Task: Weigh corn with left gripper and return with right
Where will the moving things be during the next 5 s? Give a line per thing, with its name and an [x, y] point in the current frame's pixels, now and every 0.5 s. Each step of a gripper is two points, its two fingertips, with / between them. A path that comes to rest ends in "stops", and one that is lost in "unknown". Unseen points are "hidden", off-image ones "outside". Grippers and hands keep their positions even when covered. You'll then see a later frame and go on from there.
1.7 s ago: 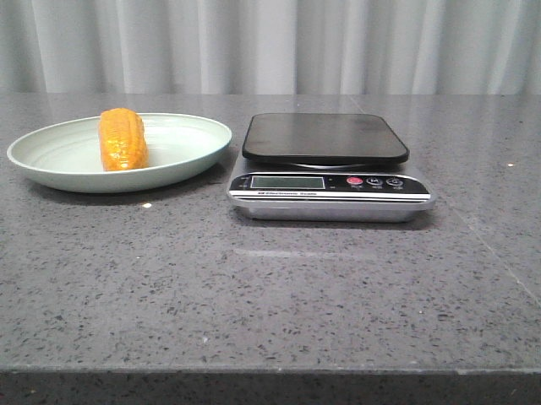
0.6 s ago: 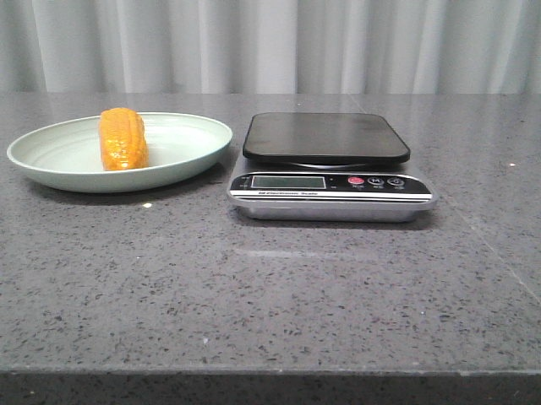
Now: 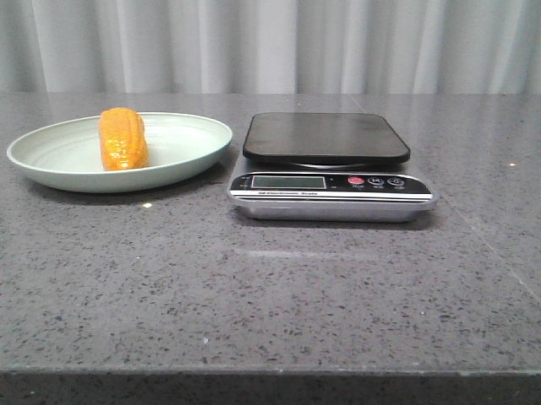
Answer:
orange corn cob: [123, 141] [123, 141] [123, 141] [115, 142] [105, 144] [102, 142] [222, 95] [291, 82] [292, 108] stops
left gripper: outside outside outside outside outside [83, 137]/[144, 143] [204, 86]/[262, 95] [273, 74]/[333, 84] [274, 97]/[346, 101] [281, 78]/[361, 68] outside

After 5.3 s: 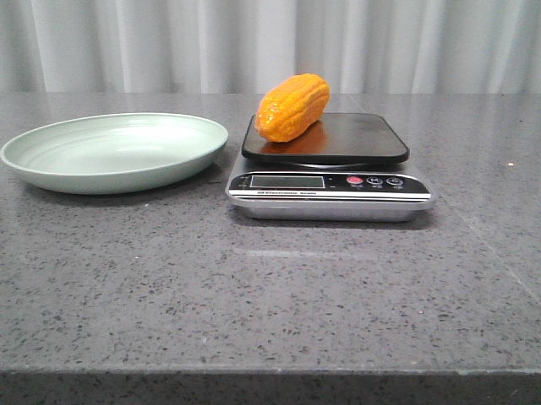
orange corn cob: [292, 108] [292, 108] [292, 108] [292, 108] [292, 108] [292, 108] [292, 108] [293, 108] [296, 106] [172, 76] [162, 134]
right gripper: outside outside outside outside outside outside outside [246, 43]/[336, 61] [268, 106]/[325, 110] [140, 70]/[202, 87] [133, 85]/[207, 96]

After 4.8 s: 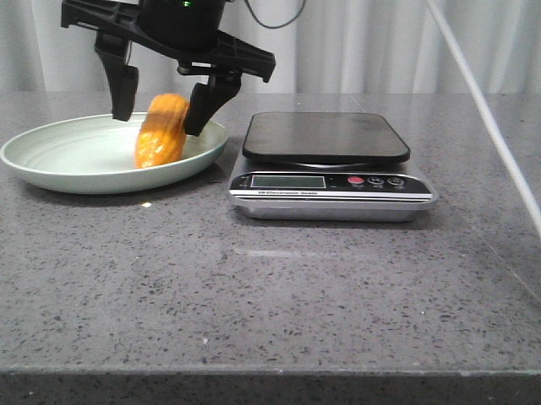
right gripper: [122, 119]/[193, 133] [150, 37]/[227, 44] outside outside outside outside outside outside outside outside outside

